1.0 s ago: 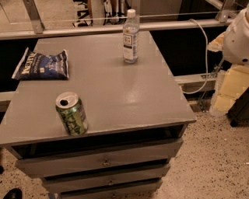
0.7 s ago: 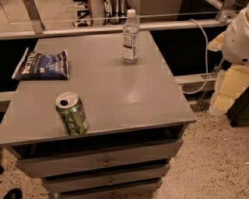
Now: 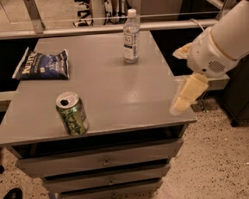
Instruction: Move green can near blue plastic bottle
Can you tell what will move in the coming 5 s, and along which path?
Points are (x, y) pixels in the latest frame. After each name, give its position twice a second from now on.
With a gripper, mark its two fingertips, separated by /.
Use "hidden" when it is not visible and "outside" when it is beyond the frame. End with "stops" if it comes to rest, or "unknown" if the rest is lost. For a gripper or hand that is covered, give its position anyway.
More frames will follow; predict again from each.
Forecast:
green soda can: (72, 114) (72, 114) (72, 114) (70, 115) (65, 119) (70, 115) (86, 96) (113, 70) (126, 61) (139, 53) (149, 48)
robot gripper: (174, 112)/(174, 54) (137, 116)/(143, 63) (103, 126)/(111, 72) (72, 136)/(83, 83) (44, 142)/(56, 96) (54, 125)/(66, 96) (76, 103)/(88, 79) (103, 76)/(115, 53) (116, 67)/(128, 45) (129, 58)/(142, 38) (139, 53)/(151, 35)

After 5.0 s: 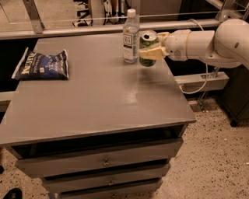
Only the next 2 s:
green soda can: (149, 48) (148, 50) (146, 51) (145, 52) (147, 53)
robot gripper: (139, 53)/(151, 35) (138, 53)/(150, 37) (137, 52)/(148, 38) (134, 57)/(147, 38) (135, 66)/(148, 37)

